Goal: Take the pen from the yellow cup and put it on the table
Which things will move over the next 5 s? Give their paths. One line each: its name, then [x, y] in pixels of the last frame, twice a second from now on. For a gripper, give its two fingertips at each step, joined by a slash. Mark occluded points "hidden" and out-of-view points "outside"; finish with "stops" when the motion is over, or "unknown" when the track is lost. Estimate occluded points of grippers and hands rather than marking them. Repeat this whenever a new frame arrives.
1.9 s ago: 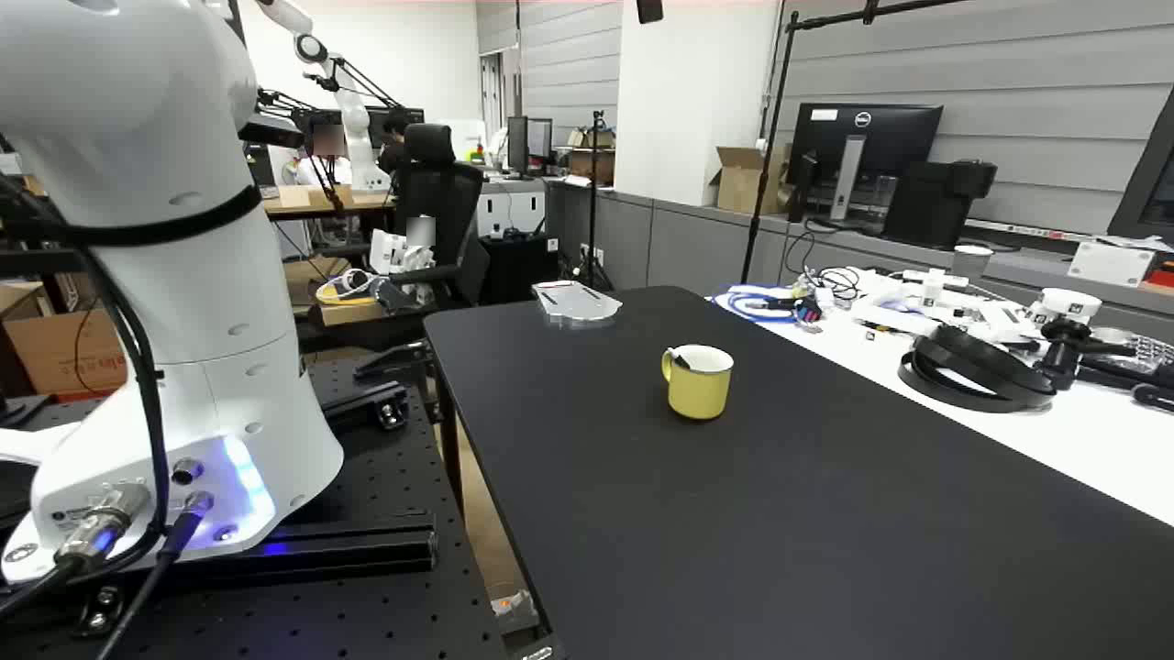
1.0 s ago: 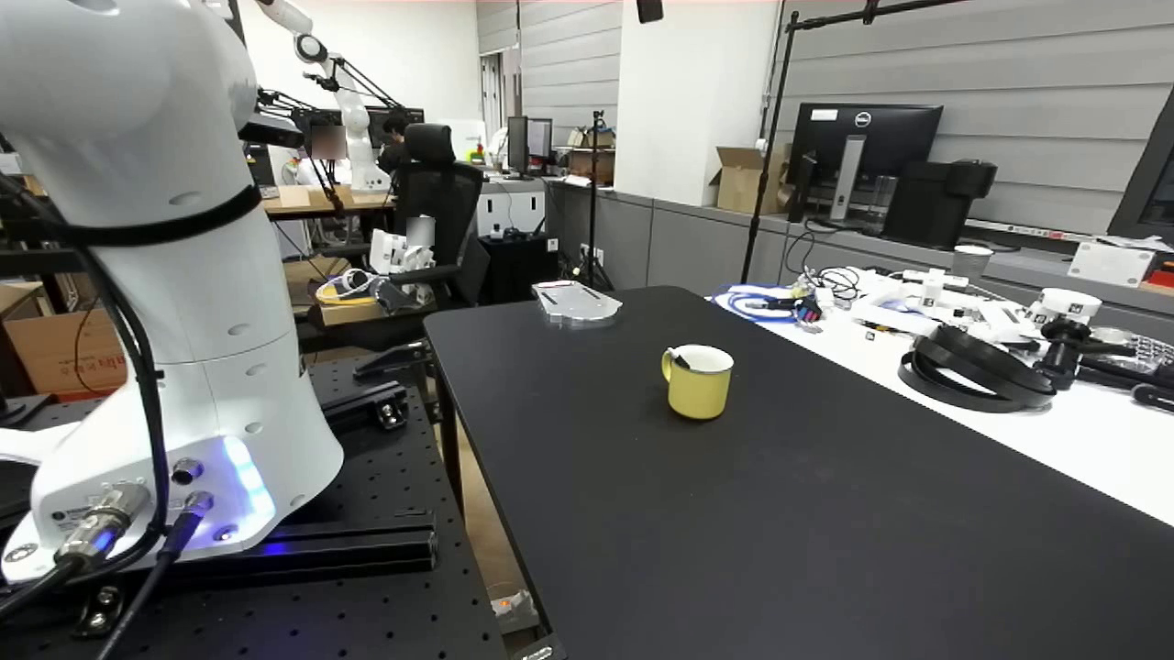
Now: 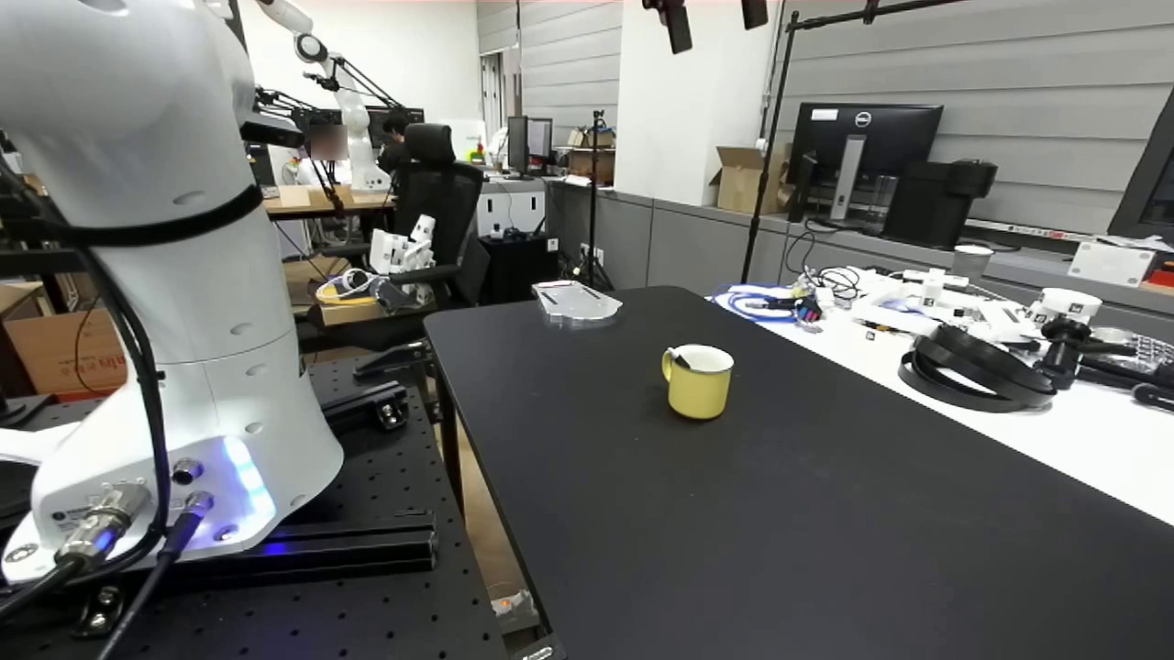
gripper: [758, 24]/[688, 48] [766, 111]/[711, 121] [749, 187]/[701, 189] [750, 235]/[703, 234] [738, 262]/[695, 252] [725, 283]/[683, 267] [717, 317]/[677, 297] [707, 339]/[670, 314] [698, 351]/[665, 323] [693, 359]/[661, 330] [693, 364]/[661, 336]

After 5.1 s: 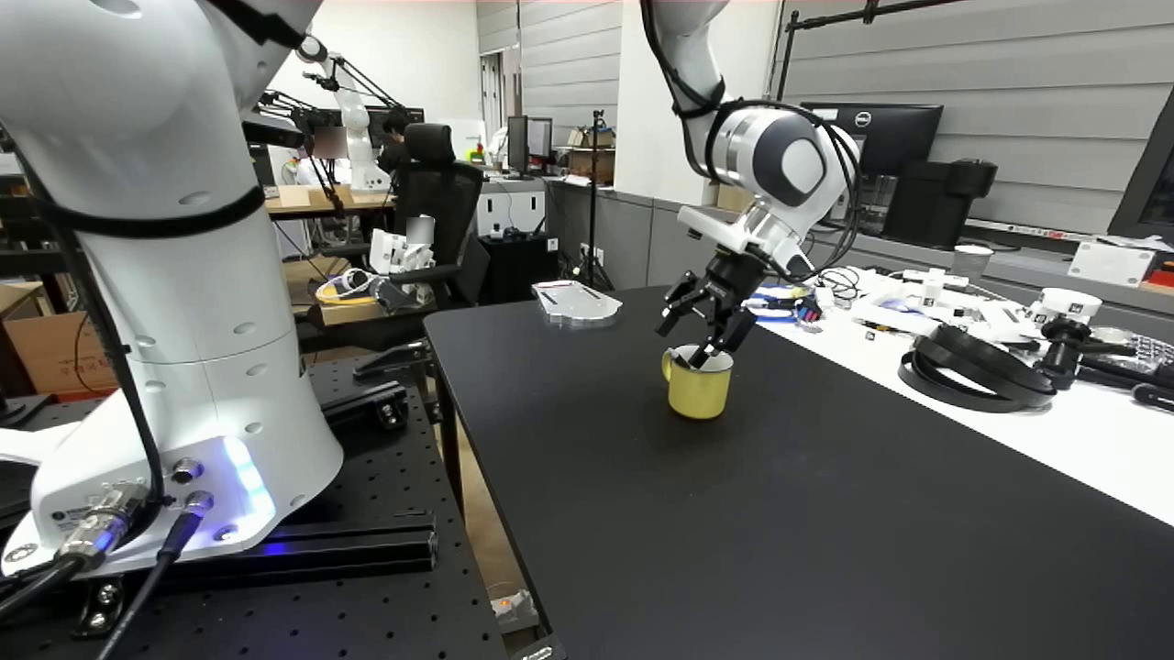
black and white pen: [692, 370] [692, 370] [692, 370] [692, 370] [692, 370] [691, 367] [687, 343] [678, 272] [671, 250] [655, 282] [640, 314]
gripper: [694, 365]/[663, 337] [688, 363]/[672, 348] [679, 351]/[678, 350] [682, 358]/[667, 343] [681, 362]/[662, 343] [672, 357]/[669, 354] [670, 324]/[667, 320] [667, 238]/[664, 234] [655, 232]/[650, 229] [632, 269]/[627, 267] [619, 308]/[614, 306]

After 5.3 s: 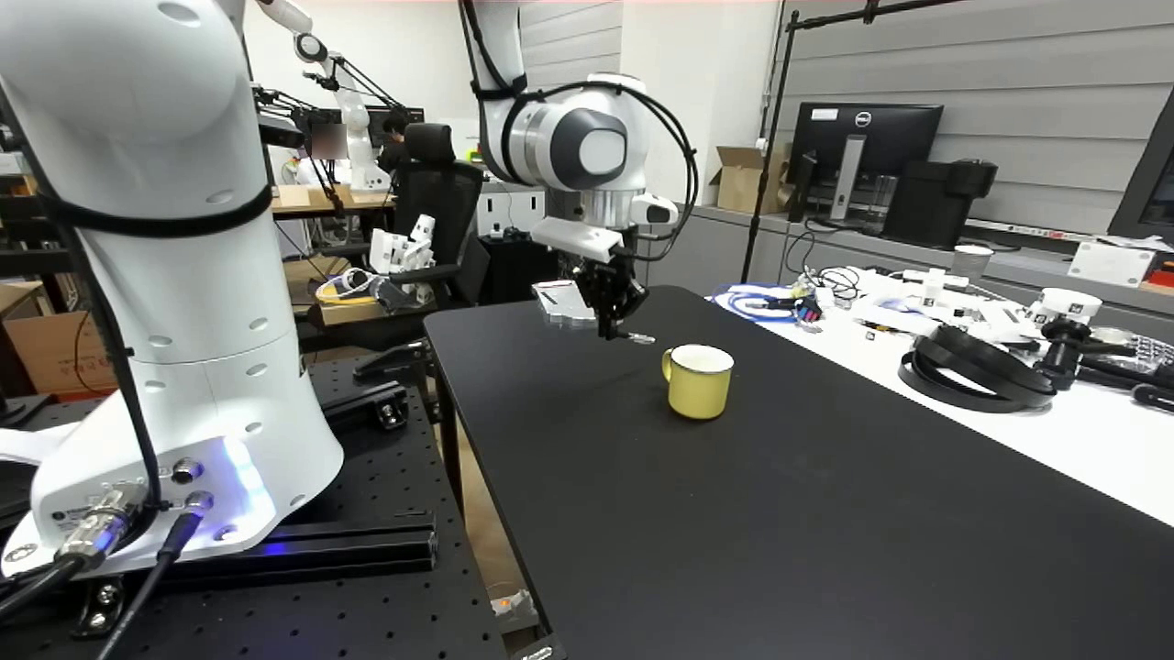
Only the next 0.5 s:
black and white pen: [629, 335] [634, 377]
gripper: [612, 337]/[607, 335] [615, 381]/[609, 378]

